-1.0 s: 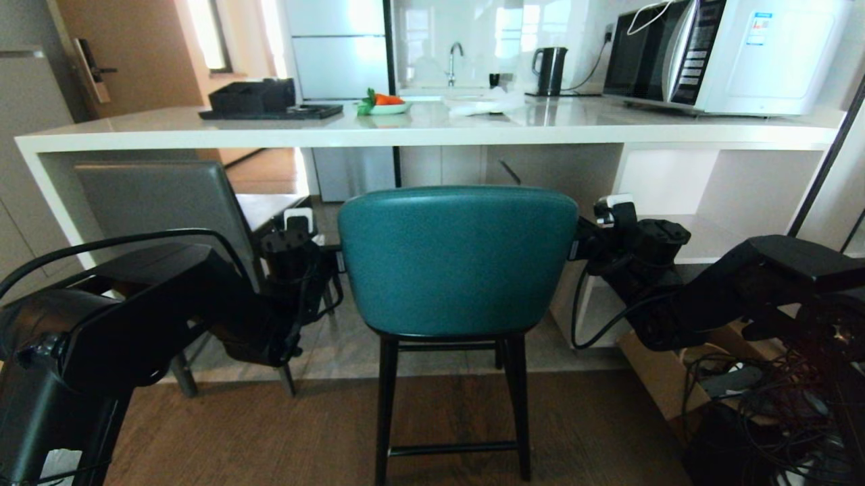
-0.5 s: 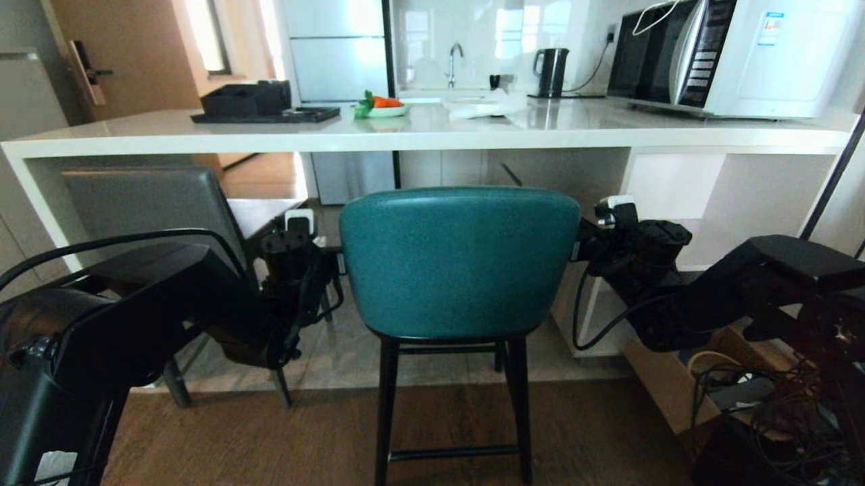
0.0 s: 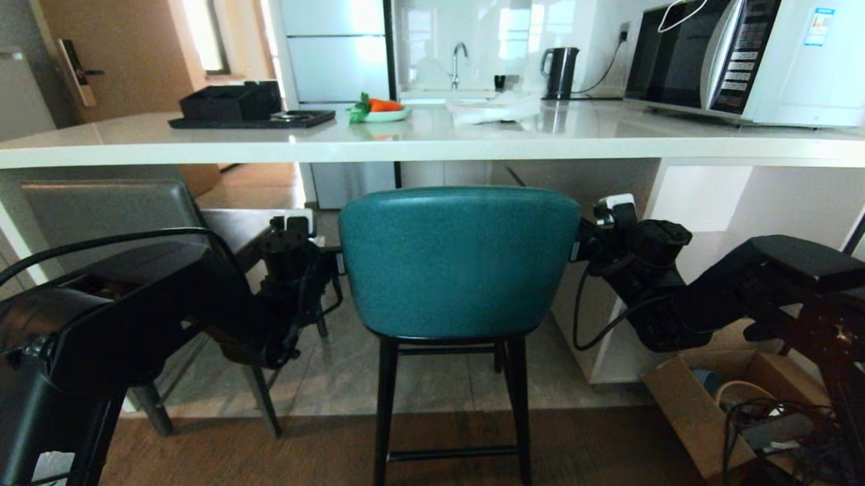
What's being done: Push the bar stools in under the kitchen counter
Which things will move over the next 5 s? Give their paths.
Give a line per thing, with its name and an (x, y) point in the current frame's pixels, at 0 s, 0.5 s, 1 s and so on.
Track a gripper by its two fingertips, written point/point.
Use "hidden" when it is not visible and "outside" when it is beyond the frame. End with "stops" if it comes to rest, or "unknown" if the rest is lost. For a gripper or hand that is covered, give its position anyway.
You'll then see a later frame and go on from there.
robot's left gripper: (354, 227)/(356, 227) (358, 223)/(360, 223) (358, 214)/(360, 214) (352, 217)/(353, 217) (344, 218)/(346, 218) (348, 218)/(349, 218) (341, 218)/(343, 218) (321, 217)/(322, 217) (300, 224)/(302, 224) (248, 235)/(251, 235) (81, 213)/(84, 213)
robot's right gripper: (558, 209)/(559, 209) (558, 207)/(560, 207) (560, 200)/(562, 200) (558, 203)/(560, 203) (569, 197)/(571, 196) (576, 194)/(578, 194) (597, 188)/(599, 188) (621, 195)/(622, 195) (646, 203)/(647, 203) (697, 209)/(699, 209) outside

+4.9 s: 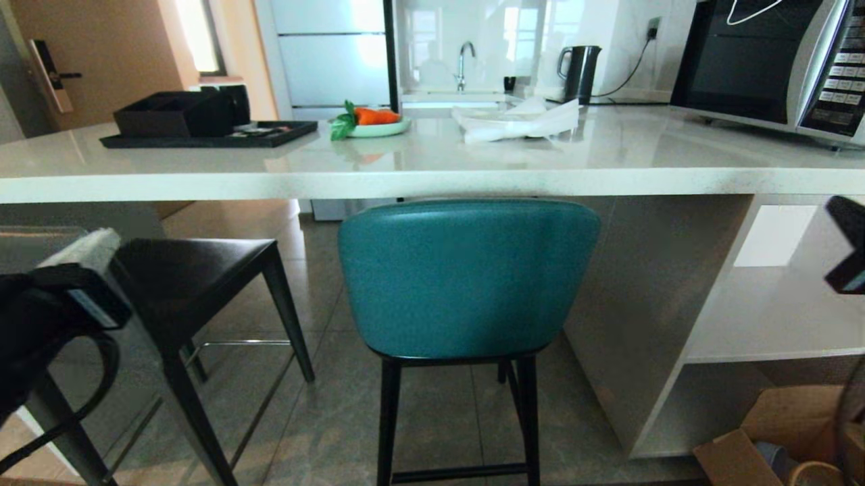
teal bar stool with black legs: (468, 344) (468, 344) (468, 344) (468, 344) (468, 344) (465, 338) (462, 330) (461, 331) (459, 358) (458, 375) (458, 377)
robot's left gripper: (121, 217)/(124, 217) outside outside outside stops
robot's right gripper: (836, 180)/(839, 180) outside outside outside stops

